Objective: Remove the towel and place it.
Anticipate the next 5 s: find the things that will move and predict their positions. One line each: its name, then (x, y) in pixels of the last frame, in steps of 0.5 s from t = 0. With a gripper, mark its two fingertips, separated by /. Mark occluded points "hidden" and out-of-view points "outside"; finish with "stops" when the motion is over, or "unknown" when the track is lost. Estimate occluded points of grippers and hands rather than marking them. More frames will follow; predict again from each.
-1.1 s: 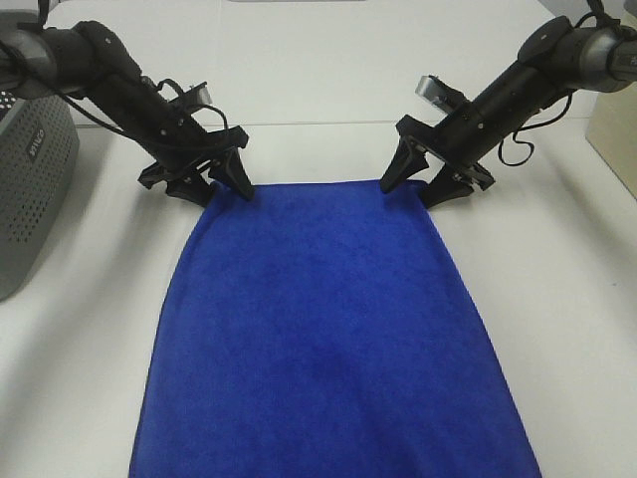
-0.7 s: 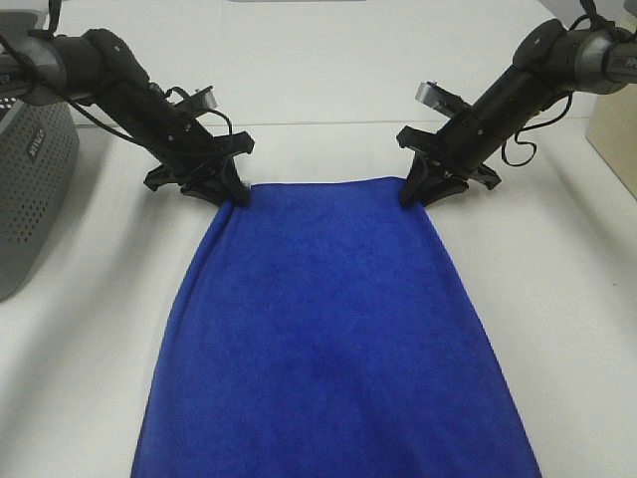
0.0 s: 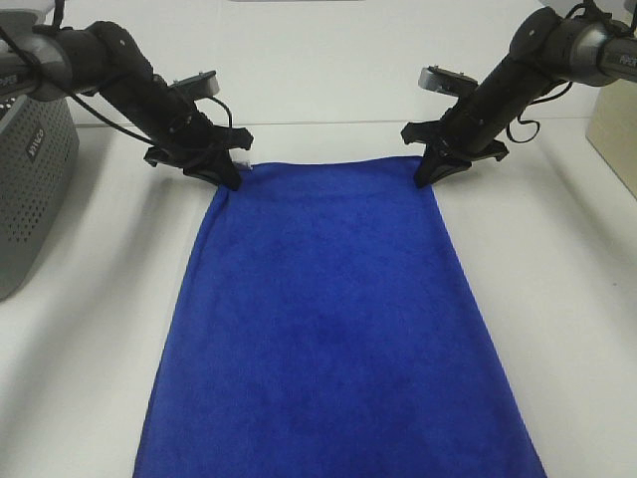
blue towel: (330, 337) (330, 317) (331, 312) (332, 309) (332, 310) (332, 313) (332, 317) stops
left gripper: (231, 187)/(239, 187) (231, 138)/(239, 136) (235, 122)/(245, 117) (240, 110)/(252, 101) (244, 110)/(258, 104) (229, 108)/(250, 106) (213, 106)/(243, 108) (190, 102)/(228, 108) outside outside outside
right gripper: (417, 184)/(424, 184) (420, 143)/(426, 143) (418, 119)/(425, 125) (415, 98)/(424, 110) (412, 104)/(423, 116) (415, 99)/(436, 108) (418, 94)/(448, 99) (424, 85)/(465, 87) outside outside outside

